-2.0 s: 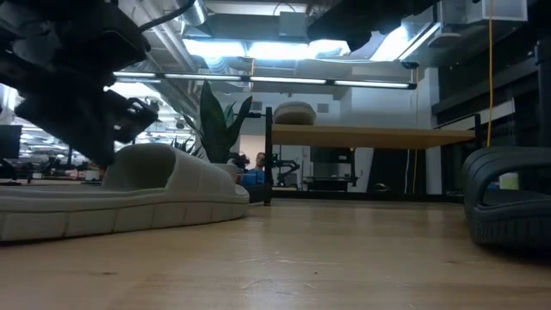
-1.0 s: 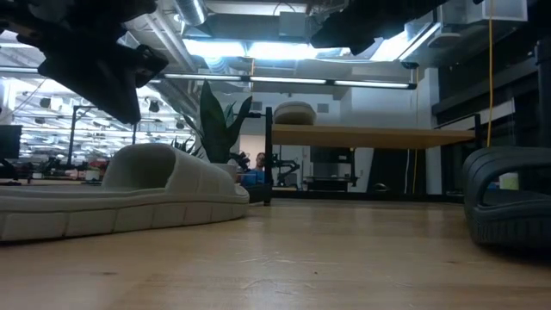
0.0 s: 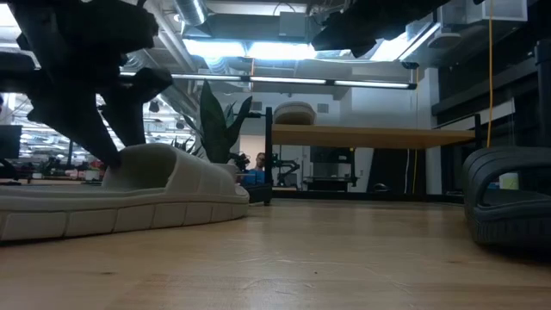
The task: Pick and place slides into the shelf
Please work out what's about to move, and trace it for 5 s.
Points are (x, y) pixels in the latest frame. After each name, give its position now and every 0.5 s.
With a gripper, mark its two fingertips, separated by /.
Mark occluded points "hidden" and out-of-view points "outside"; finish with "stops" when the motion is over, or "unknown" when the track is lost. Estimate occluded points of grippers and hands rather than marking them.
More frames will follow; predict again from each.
beige slide sandal: (112, 196) (126, 186) (160, 144) (200, 95) (227, 66) (246, 50) (265, 34) (265, 36) (266, 37) (269, 37) (273, 38)
robot's left gripper: (140, 162)/(117, 168) (147, 162)/(142, 164) (184, 141)/(184, 141) (221, 77)/(221, 77) (231, 40)/(231, 40) (248, 28)/(248, 28) (256, 26)/(256, 26) (256, 28)/(256, 28) (259, 27)/(259, 27) (259, 27)/(259, 27) (262, 23)/(262, 23)
robot's right gripper: (313, 41)/(312, 43) (314, 43)/(313, 44) (315, 44)/(314, 46) (312, 38)/(311, 40) (302, 5)/(301, 7) outside outside outside (245, 30)/(245, 22) (251, 41)/(250, 32) (261, 49)/(260, 45)

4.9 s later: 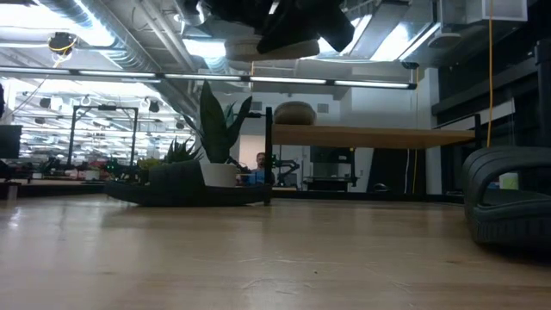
beige slide sandal: (272, 38) (279, 43) (304, 57) (332, 55) (349, 50) (352, 66) (350, 82) (346, 93) (342, 104) (339, 106) (339, 108)
robot's left gripper: (261, 24)/(261, 24) (264, 16)/(264, 16) (260, 15)/(265, 17) (257, 0)/(264, 4) outside outside outside stops
robot's right gripper: (260, 48)/(260, 44) (267, 55)/(267, 53) (279, 55)/(279, 54) (313, 38)/(313, 37) (353, 23)/(352, 22) (358, 53)/(357, 53) (355, 81)/(354, 80) (347, 89)/(347, 89) (346, 91)/(345, 91) stops

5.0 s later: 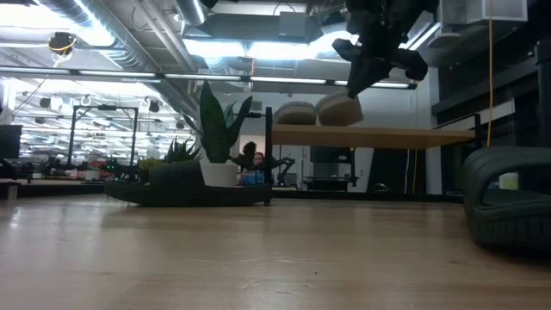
robot's right gripper: (349, 95)/(348, 94) (346, 111)/(345, 110) (349, 112)/(342, 110) (348, 112)/(341, 110) (345, 110)/(340, 109) (349, 110)/(338, 108) (337, 104)/(331, 102) (333, 101)/(331, 100) (331, 118)/(330, 115) (331, 117)/(330, 116) (337, 118)/(337, 118)

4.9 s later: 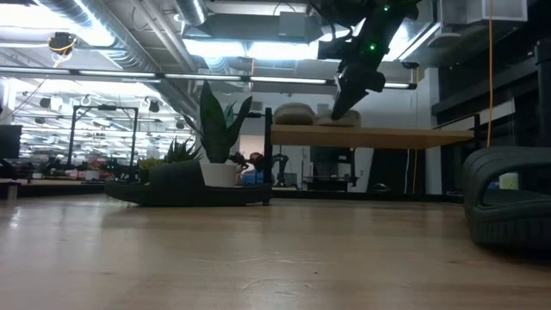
beige slide sandal: (337, 116) (348, 113) (343, 113) (340, 112) (337, 112) stops
robot's right gripper: (335, 118)/(335, 117) (343, 105)/(343, 104) (345, 105)/(345, 104) (341, 106)/(340, 105) stops

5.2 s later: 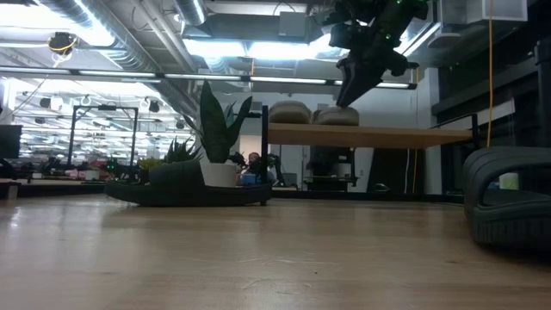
robot's left gripper: outside outside (258, 12)/(258, 12) (231, 53)/(231, 53) (203, 82)/(203, 82) (148, 126)/(148, 126) (117, 146)/(117, 146) (108, 148)/(108, 148) (112, 146)/(97, 151) (120, 160)/(99, 169) (114, 177)/(94, 184)
robot's right gripper: (342, 105)/(339, 104) (338, 90)/(335, 89) (350, 63)/(350, 63) (382, 42)/(382, 42) (376, 64)/(376, 64) (381, 70)/(381, 71) (381, 69)/(380, 70) (381, 68)/(380, 69) (378, 58)/(377, 59) stops

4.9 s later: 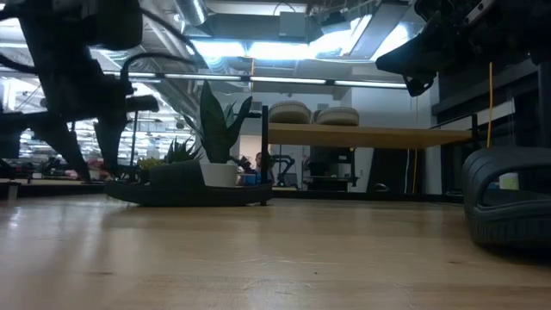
black slide sandal: (189, 187) (201, 187) (214, 187) (221, 187) (217, 186) (221, 175) (259, 121) (296, 67) (336, 55) (381, 49) (405, 54)
robot's left gripper: (111, 175)/(90, 182) (120, 181)/(101, 188) (154, 177)/(136, 185) (164, 193)/(146, 202) (162, 200)/(145, 208) (153, 199)/(151, 200) (185, 129)/(184, 130) (262, 51)/(261, 51) (322, 20)/(322, 20) (378, 35)/(378, 36) (410, 43)/(411, 43)
robot's right gripper: (378, 59)/(377, 60) (378, 60)/(378, 61) (378, 61)/(378, 62) (378, 61)/(378, 62) (379, 63)/(378, 64) (379, 64)/(378, 65) (383, 52)/(382, 53) (417, 13)/(417, 14) (448, 30)/(448, 30) (454, 45)/(453, 45) (459, 34)/(458, 34)

